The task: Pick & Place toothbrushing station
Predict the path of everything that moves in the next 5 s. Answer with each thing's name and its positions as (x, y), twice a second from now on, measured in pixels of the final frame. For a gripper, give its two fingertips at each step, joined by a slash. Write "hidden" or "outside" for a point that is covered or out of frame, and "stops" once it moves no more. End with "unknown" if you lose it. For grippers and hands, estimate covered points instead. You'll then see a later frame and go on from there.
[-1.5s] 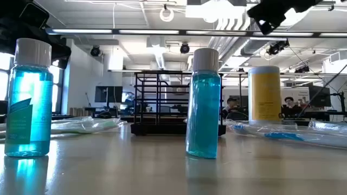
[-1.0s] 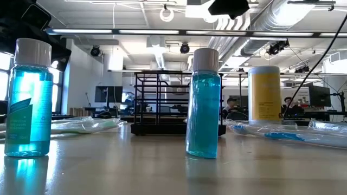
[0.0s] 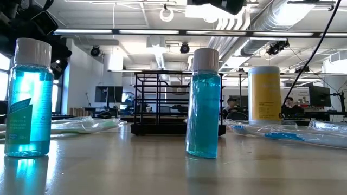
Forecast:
blue mouthwash bottle with white cap: (204, 103) (204, 103) (204, 103) (204, 103) (204, 103) (204, 103) (204, 103) (203, 102) (203, 101) (204, 71) (202, 2)
robot's left gripper: (69, 56)/(66, 52) (69, 56)/(67, 53) (69, 60)/(66, 56) (68, 60)/(65, 57) (68, 61)/(65, 57) (68, 61)/(65, 57) (67, 61)/(64, 57) (66, 61)/(63, 57) (66, 61)/(63, 57) (72, 61)/(70, 57) (77, 58)/(75, 55)
robot's right gripper: outside/(197, 2) (189, 7)/(198, 39) (182, 20)/(197, 49) (182, 38)/(200, 68) (183, 59)/(203, 85) (184, 60)/(203, 86) (187, 62)/(207, 88) (191, 68)/(204, 84) (194, 73)/(201, 83) (203, 56)/(207, 66) outside

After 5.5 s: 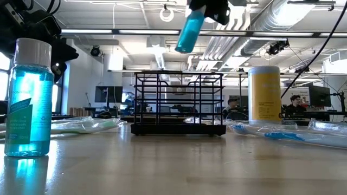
blue mouthwash bottle with white cap: (192, 28) (194, 40) (184, 39) (183, 61) (187, 76) (188, 96) (187, 98) (183, 101) (186, 98) (189, 100) (190, 103)
robot's right gripper: (192, 11)/(193, 18) (194, 24)/(193, 28) (188, 17)/(185, 20) (183, 45)/(181, 47) (187, 63)/(185, 64) (186, 81)/(184, 82) (185, 78)/(182, 80) (181, 90)/(179, 92) (183, 92)/(180, 94) (183, 94)/(179, 95) (177, 89)/(174, 90)

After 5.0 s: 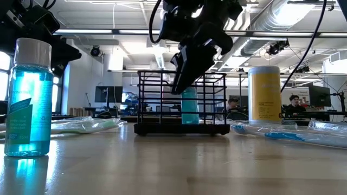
robot's left gripper: (80, 56)/(78, 54) (80, 57)/(78, 54) (80, 56)/(78, 54) (82, 39)/(68, 25) (95, 6)/outside outside (69, 15)/outside (69, 40)/(14, 19) (69, 42)/(15, 22) (68, 45)/(16, 26) (66, 61)/(15, 45)
robot's right gripper: (177, 89)/(174, 90) (173, 66)/(170, 68) (181, 32)/(178, 34) outside/(200, 3) (225, 2)/(221, 11) outside outside outside stops

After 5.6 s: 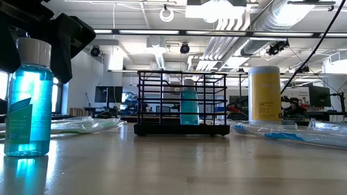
blue mouthwash bottle with green label: (30, 98) (30, 98) (31, 99) (31, 99) (39, 69) (55, 44) (119, 50) (177, 4) (181, 21) (186, 37) (189, 53)
robot's left gripper: (67, 82)/(16, 73) (69, 81)/(20, 72) (55, 80)/(33, 76) (55, 80)/(34, 76) (62, 55)/(43, 49) (76, 29)/(59, 24) (132, 42)/(123, 36) outside (188, 31)/(188, 28) (191, 37)/(191, 34) (190, 48)/(190, 46)
robot's right gripper: outside outside outside outside (279, 6)/(270, 12) (307, 18)/(296, 23) (297, 8)/(288, 14) (279, 31)/(273, 34) (276, 28)/(269, 32) (276, 28)/(270, 31) (278, 28)/(272, 31)

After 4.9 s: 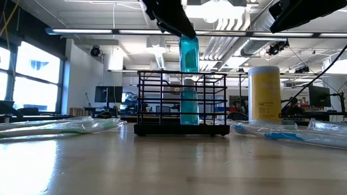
blue mouthwash bottle with green label: (189, 51) (189, 61) (190, 67) (192, 76) (193, 82) (192, 82) (194, 81) (195, 82) (196, 85) stops
robot's left gripper: (193, 42)/(193, 40) (193, 55)/(193, 53) (194, 55)/(194, 53) (198, 67)/(198, 65) (198, 71)/(198, 70) (198, 71)/(198, 69) (200, 69)/(200, 67) (200, 71)/(200, 69) (199, 75)/(199, 73) (197, 77)/(196, 75) (195, 85)/(195, 84)

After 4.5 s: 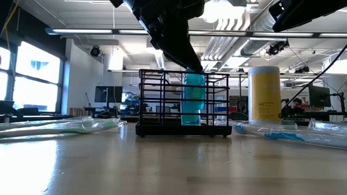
blue mouthwash bottle with green label: (195, 85) (194, 85) (194, 86) (191, 88) (188, 90) (185, 93) (182, 98) (180, 99) stops
robot's left gripper: (197, 77)/(196, 75) (195, 85)/(195, 84) (193, 89)/(192, 88) (186, 84)/(186, 83) (189, 82)/(189, 80) (191, 80)/(192, 78) (186, 89)/(186, 87) (184, 90)/(184, 86) (185, 90)/(185, 86) (185, 84)/(184, 80) (188, 72)/(187, 68)

